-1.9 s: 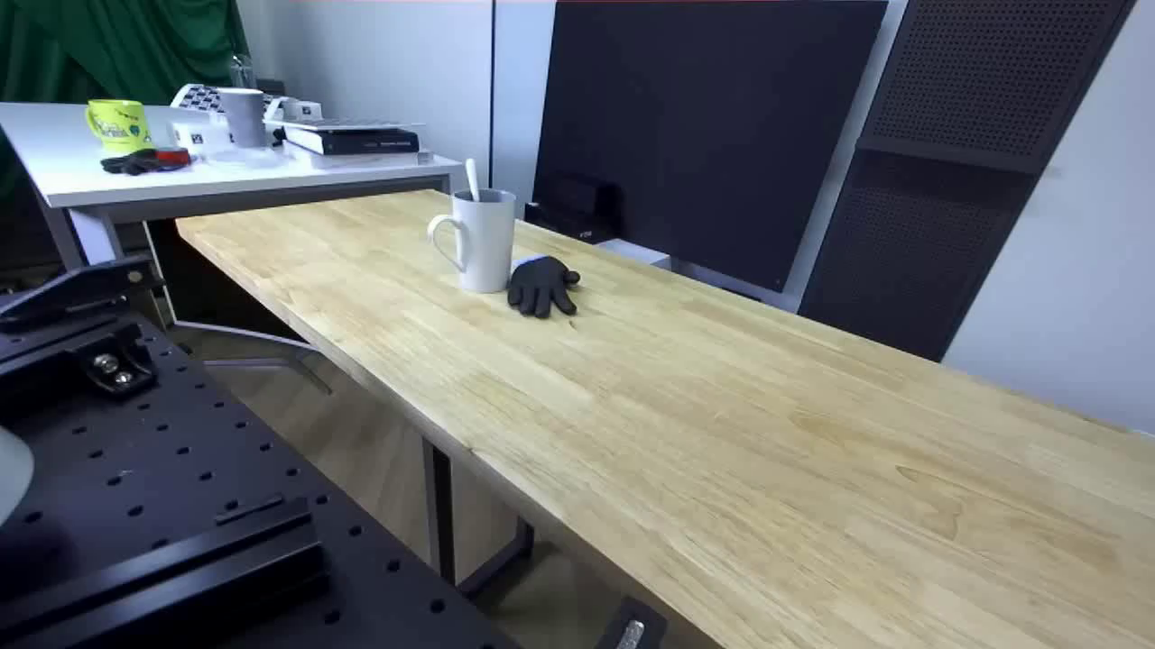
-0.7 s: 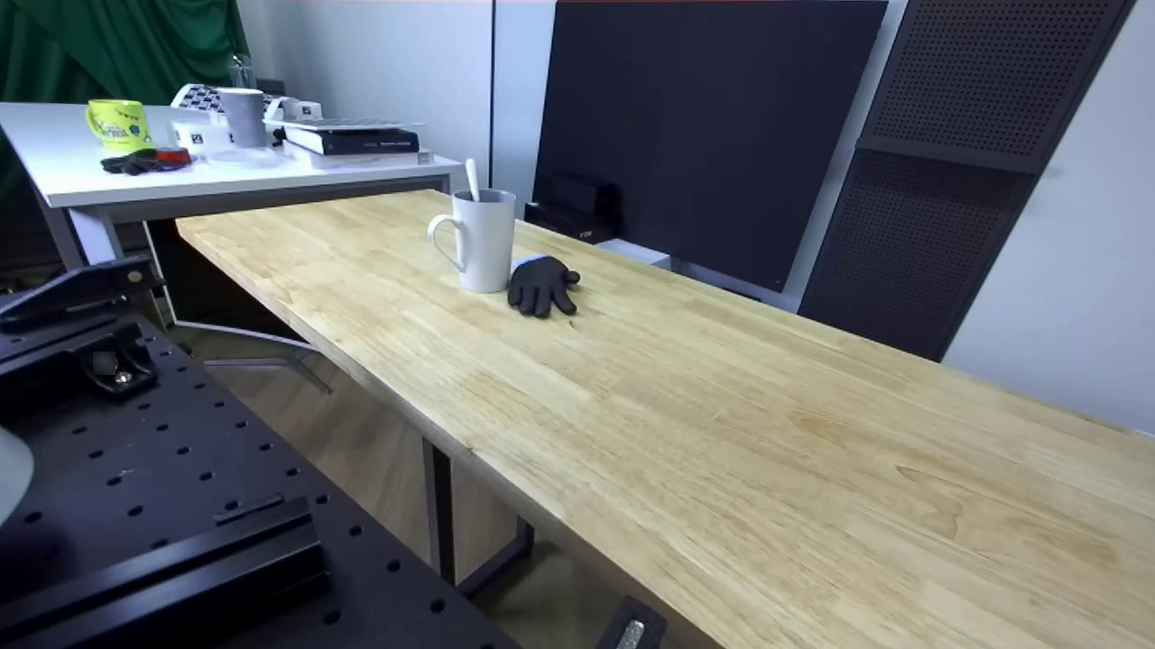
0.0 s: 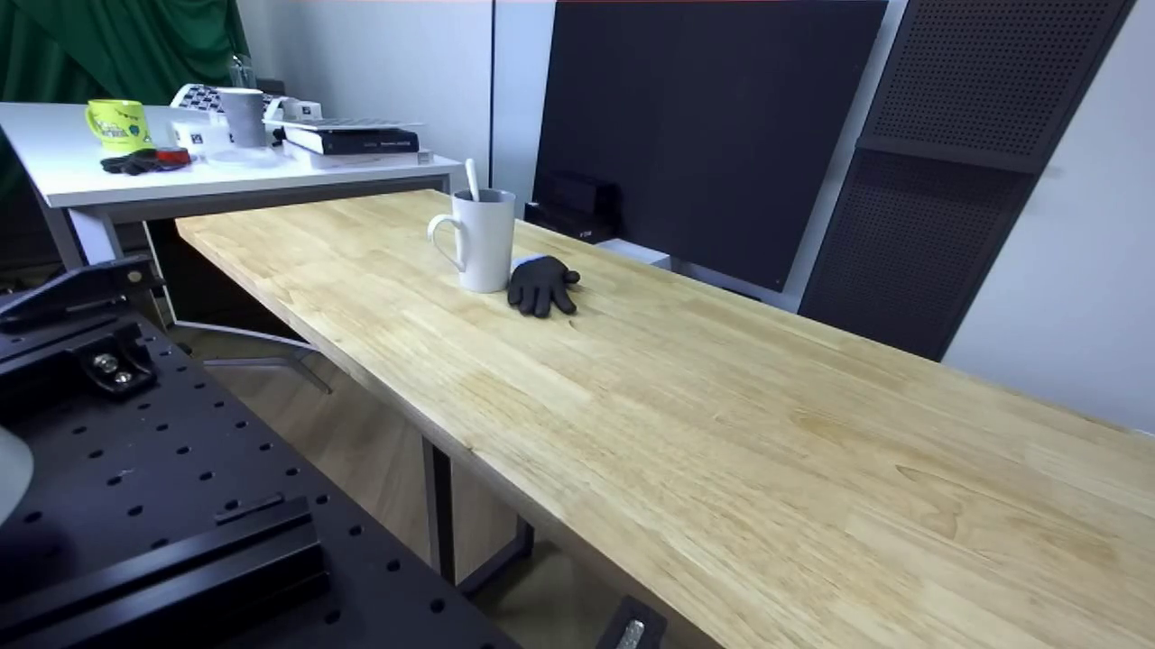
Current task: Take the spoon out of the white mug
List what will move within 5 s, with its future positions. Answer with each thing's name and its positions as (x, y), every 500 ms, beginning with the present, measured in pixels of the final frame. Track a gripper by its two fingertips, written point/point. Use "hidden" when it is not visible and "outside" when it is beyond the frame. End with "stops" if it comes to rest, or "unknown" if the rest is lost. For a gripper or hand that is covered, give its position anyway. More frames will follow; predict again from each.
gripper: outside outside outside outside (558, 14)/(488, 9) (560, 14)/(490, 9) (554, 35)/(485, 29) (533, 86)/(467, 80) (516, 121)/(454, 116) (508, 139)/(446, 139) (514, 149)/(453, 155)

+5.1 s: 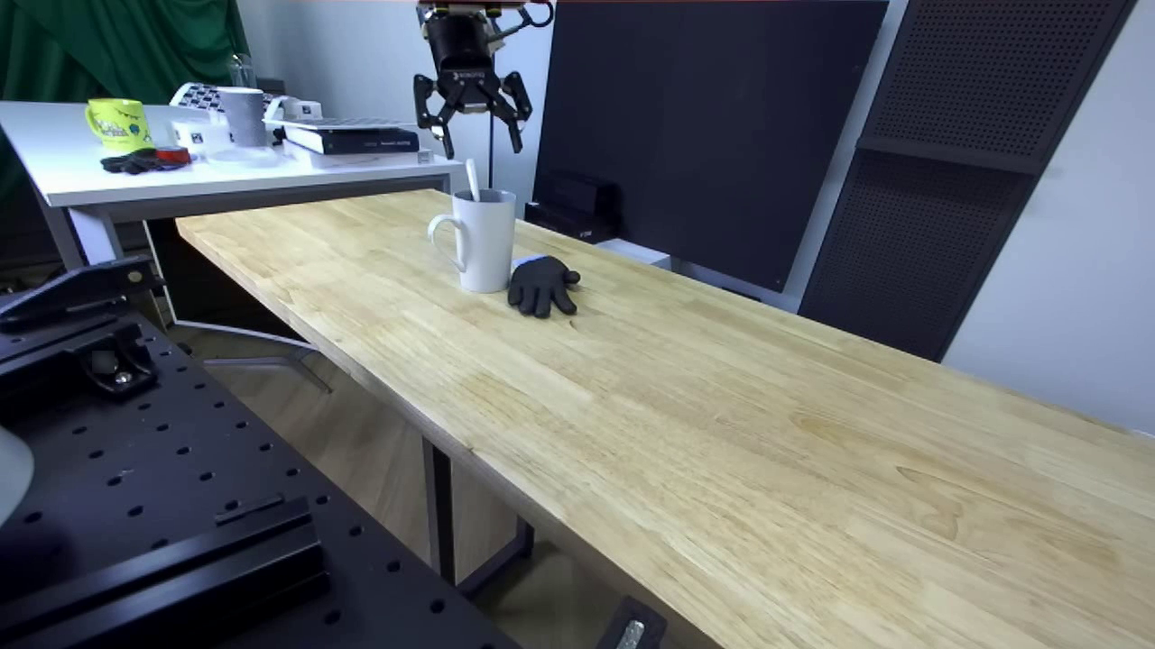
white-handled metal spoon: (480, 218) (480, 218) (480, 218) (480, 218) (482, 218) (483, 217) (483, 217) (484, 209) (484, 188) (485, 157) (489, 113)
gripper: (515, 151)/(454, 157) (512, 160)/(451, 170) (504, 162)/(443, 172) (503, 163)/(443, 173) (500, 159)/(441, 170) (501, 164)/(442, 175) (496, 179)/(452, 187) (482, 184)/(469, 187) (483, 180)/(473, 182) (488, 137)/(478, 137) (490, 81)/(480, 81)

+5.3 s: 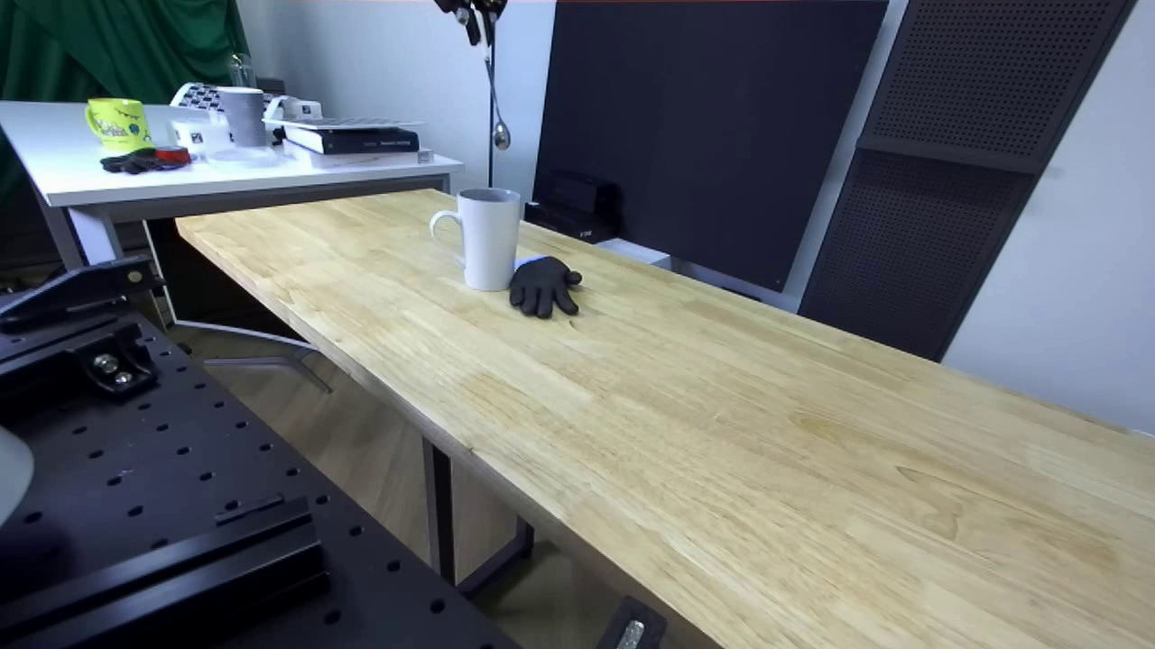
white-handled metal spoon: (491, 85) (462, 57) (436, 55) (443, 91) (469, 150) (495, 192) (518, 216) (526, 225) (525, 227) (521, 239) (513, 261)
gripper: (487, 44)/(477, 43) (454, 17)/(443, 15) (428, 18)/(416, 14) (430, 59)/(418, 53) (471, 118)/(459, 113) (486, 152)/(474, 148) (497, 181)/(487, 177) (520, 188)/(511, 186) (520, 188)/(511, 186) (516, 202)/(507, 201) (516, 217)/(507, 217)

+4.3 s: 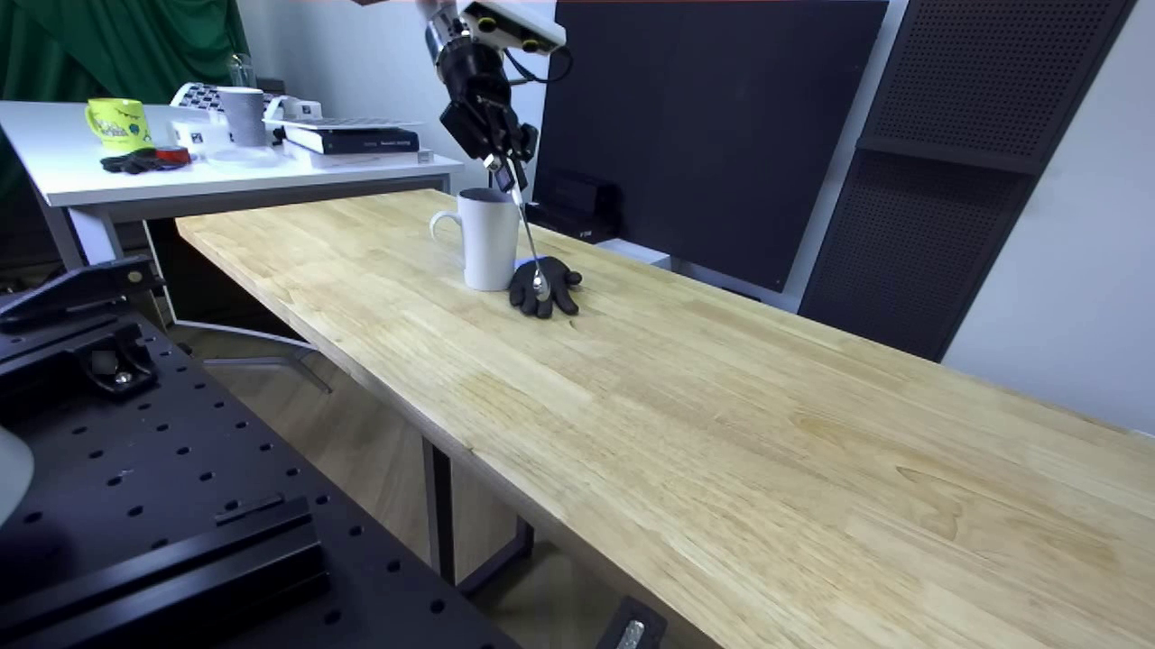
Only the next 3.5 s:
white-handled metal spoon: (525, 229) (517, 251) (509, 272) (502, 289) (499, 296) stops
gripper: (519, 191)/(510, 189) (515, 214)/(507, 213) (515, 217)/(507, 217) (525, 215)/(494, 213) (525, 200)/(468, 188) (520, 156)/(454, 138) (519, 148)/(453, 131) (533, 150)/(473, 141)

